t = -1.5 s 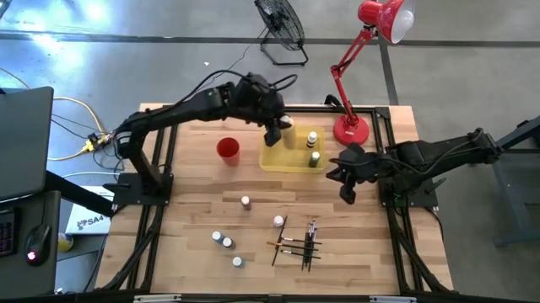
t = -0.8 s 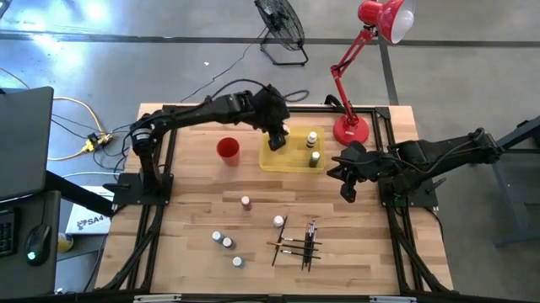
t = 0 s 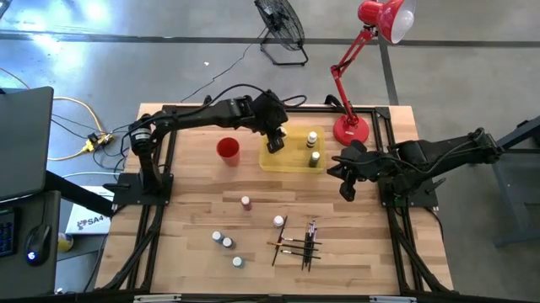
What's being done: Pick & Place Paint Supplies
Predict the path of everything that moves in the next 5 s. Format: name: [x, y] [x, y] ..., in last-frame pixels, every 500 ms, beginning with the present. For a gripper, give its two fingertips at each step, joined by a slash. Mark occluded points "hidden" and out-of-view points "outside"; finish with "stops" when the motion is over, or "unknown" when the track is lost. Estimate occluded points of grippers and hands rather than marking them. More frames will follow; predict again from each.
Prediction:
robot's left gripper: [283, 128]/[285, 133] [289, 131]/[291, 136] [292, 129]/[294, 135] [292, 130]/[294, 136] [291, 129]/[295, 137] [291, 129]/[295, 137] [292, 129]/[295, 137] [292, 128]/[295, 137] [291, 125]/[295, 139] [293, 120]/[298, 136] [296, 109]/[301, 126]

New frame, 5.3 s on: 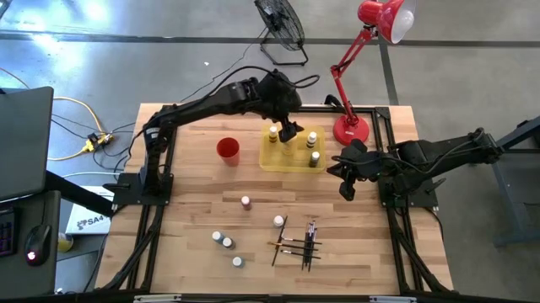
robot's left gripper: [298, 112]/[303, 129] [288, 130]/[290, 149] [272, 148]/[268, 171] [252, 186]/[244, 212] [244, 193]/[239, 221] [232, 188]/[227, 204] [221, 183]/[219, 193] [209, 178]/[208, 185] [216, 178]/[216, 184] [224, 180]/[225, 186] [228, 190]/[229, 201]

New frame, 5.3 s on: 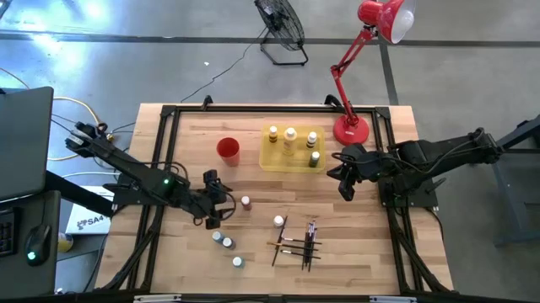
robot's left gripper: [233, 191]/[235, 209] [238, 188]/[242, 205] [245, 192]/[246, 209] [249, 191]/[251, 208] [248, 195]/[250, 209] [249, 195]/[250, 207] stops

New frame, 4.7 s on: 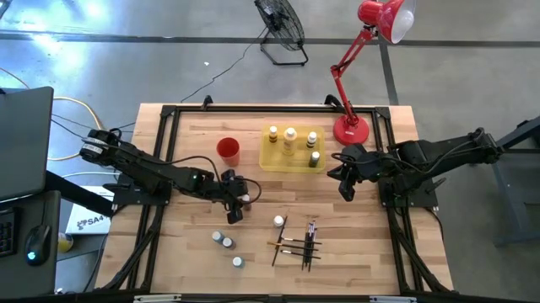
small maroon paint bottle: [246, 203] [248, 200] [259, 168] hidden hidden hidden hidden hidden hidden hidden hidden
robot's left gripper: [249, 197]/[250, 203] [251, 195]/[253, 201] [264, 160]/[266, 167] [270, 140]/[273, 146] [273, 132]/[276, 137] [274, 138]/[277, 143] [274, 137]/[277, 142] [275, 140]/[279, 145] [277, 141]/[280, 145] [276, 141]/[281, 147] [276, 143]/[281, 150]

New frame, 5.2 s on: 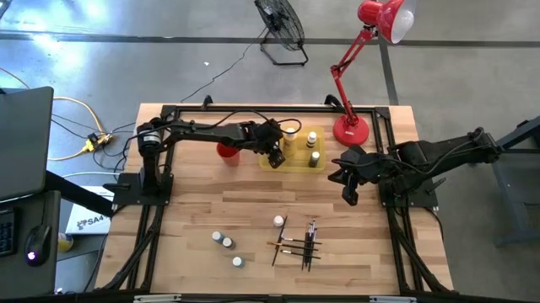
robot's left gripper: [274, 142]/[281, 152] [270, 143]/[278, 155] [271, 145]/[278, 157] [271, 145]/[279, 157] [270, 140]/[278, 153] [263, 147]/[268, 162] [257, 180]/[255, 199] [253, 202]/[249, 222] [256, 206]/[254, 227] [271, 212]/[269, 232] [274, 206]/[274, 225]

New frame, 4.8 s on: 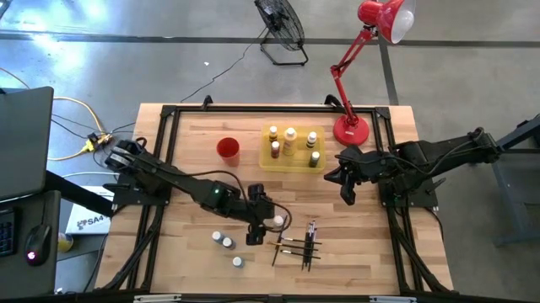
robot's left gripper: [274, 208]/[274, 227] [275, 206]/[275, 225] [275, 205]/[276, 224] [277, 212]/[278, 230] [281, 206]/[283, 224] [281, 208]/[283, 225] [279, 208]/[281, 225] [277, 212]/[279, 229] [279, 212]/[281, 229] [284, 212]/[285, 229] [286, 212]/[287, 229]

